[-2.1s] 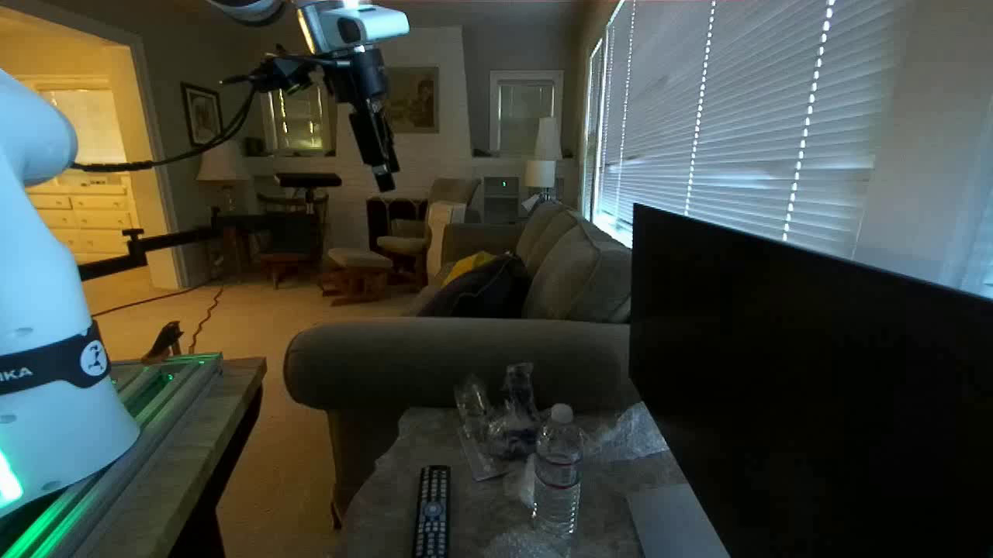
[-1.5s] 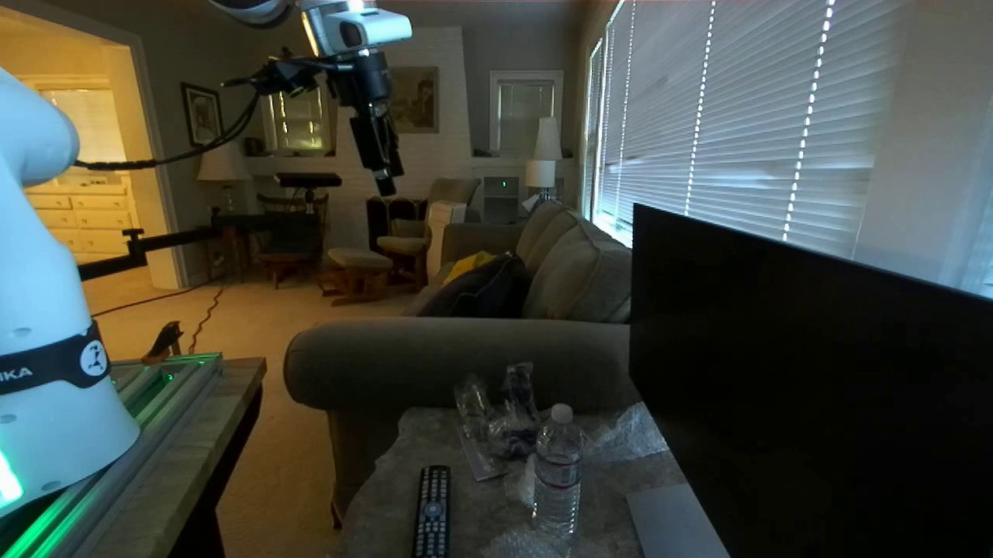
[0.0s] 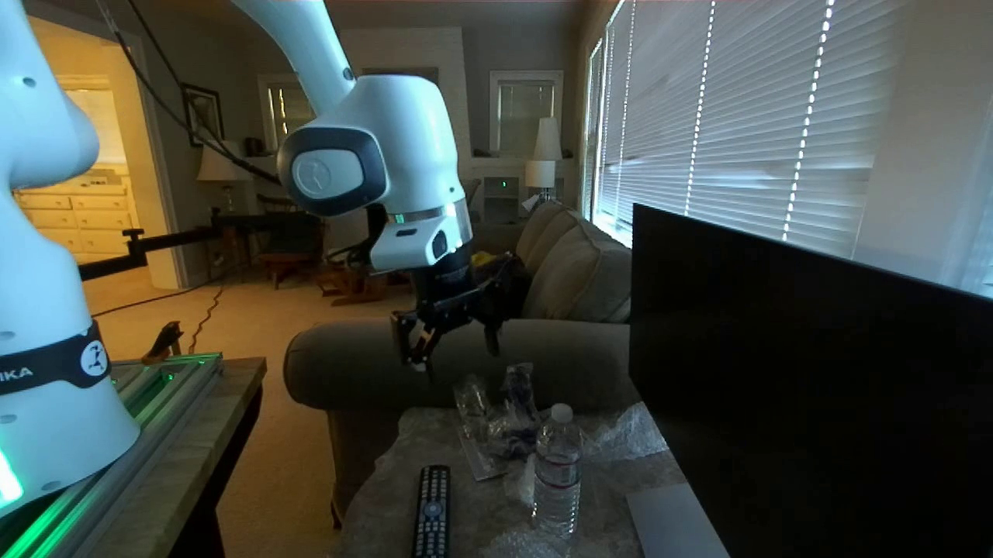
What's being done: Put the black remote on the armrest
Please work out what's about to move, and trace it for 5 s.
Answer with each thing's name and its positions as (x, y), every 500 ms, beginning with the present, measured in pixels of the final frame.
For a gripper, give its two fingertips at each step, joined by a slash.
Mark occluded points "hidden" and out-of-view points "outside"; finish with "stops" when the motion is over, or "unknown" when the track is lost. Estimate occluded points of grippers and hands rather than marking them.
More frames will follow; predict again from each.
gripper: (435, 382)/(493, 355) (399, 390)/(460, 376) (404, 393)/(465, 380) (423, 427)/(485, 415) (405, 472)/(468, 466) (402, 490)/(463, 488) (397, 508)/(458, 503) (391, 522)/(451, 511) (397, 527)/(457, 513) (405, 528)/(464, 513) (409, 530)/(469, 515)

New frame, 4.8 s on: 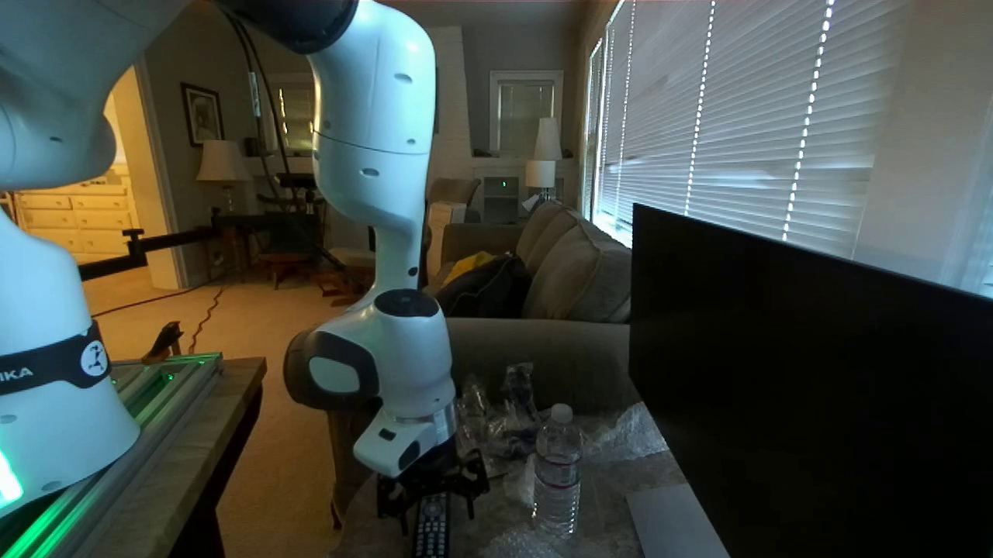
black remote: (433, 515) (433, 515) (434, 517) (424, 508) (410, 460) (402, 386) (384, 339) (368, 318) (365, 316) (375, 310) (388, 302)
gripper: (409, 529)/(468, 514) (407, 533)/(467, 519) (419, 537)/(453, 529) (410, 530)/(444, 523) (392, 465)/(424, 457) (389, 400)/(415, 387) (383, 350)/(401, 336) (367, 326)/(381, 313) (365, 326)/(378, 313) (368, 317)/(379, 304) (392, 305)/(398, 292)

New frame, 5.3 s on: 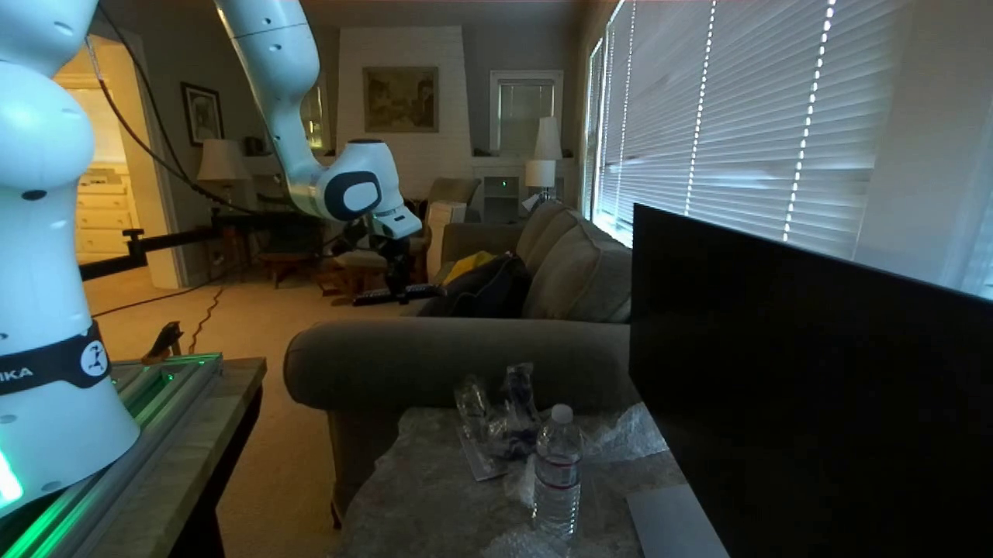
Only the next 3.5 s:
black remote: (397, 296) (403, 306) (409, 315) stops
gripper: (405, 302)/(408, 291) (411, 313)/(414, 303) (416, 323)/(419, 313) (417, 326)/(421, 315) (412, 319)/(418, 305) (399, 292)/(407, 282) (393, 264)/(398, 255) (399, 241)/(401, 231)

